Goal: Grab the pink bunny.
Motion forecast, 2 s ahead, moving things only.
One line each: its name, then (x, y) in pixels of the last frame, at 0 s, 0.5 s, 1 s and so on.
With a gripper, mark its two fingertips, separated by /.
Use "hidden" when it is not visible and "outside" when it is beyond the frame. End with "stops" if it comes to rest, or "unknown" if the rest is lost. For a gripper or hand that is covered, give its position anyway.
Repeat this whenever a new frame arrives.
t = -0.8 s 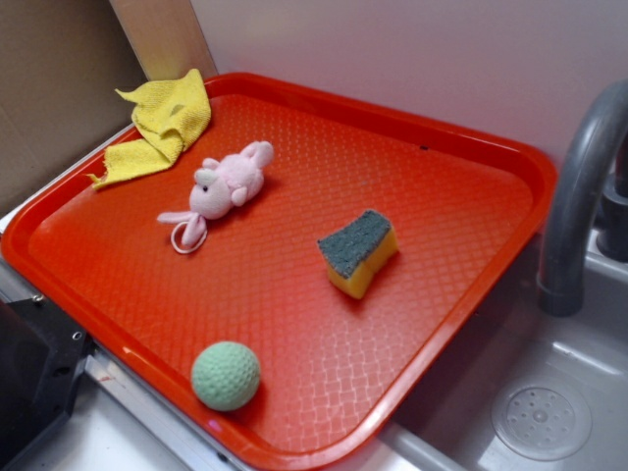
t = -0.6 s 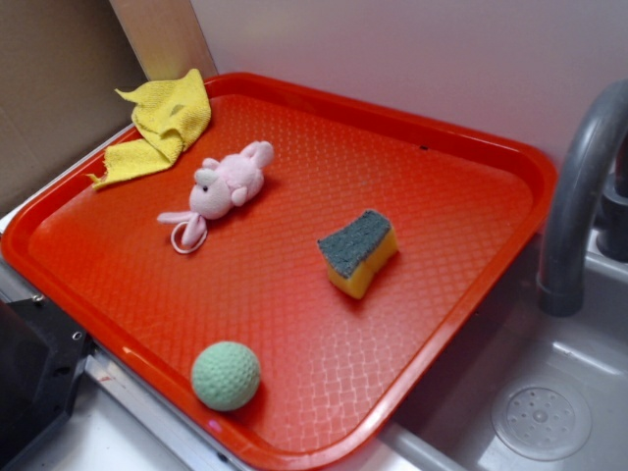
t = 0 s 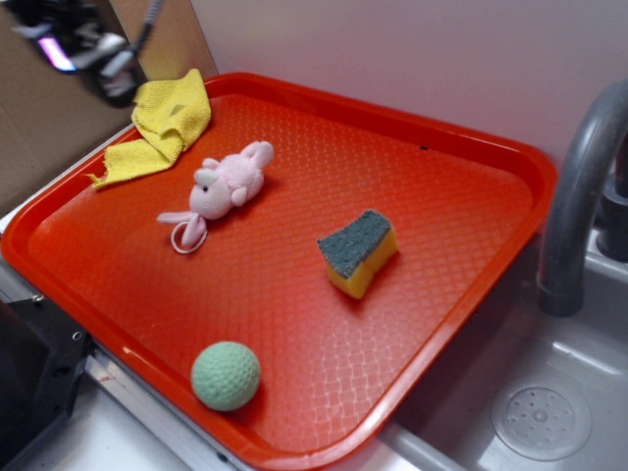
pink plush bunny: (223, 187) (223, 187) (226, 184) (229, 182) (185, 157)
black robot gripper: (124, 101)/(77, 73) (214, 164)/(169, 129) (227, 190)/(187, 155) (240, 216)/(205, 180) (199, 195)/(166, 163)

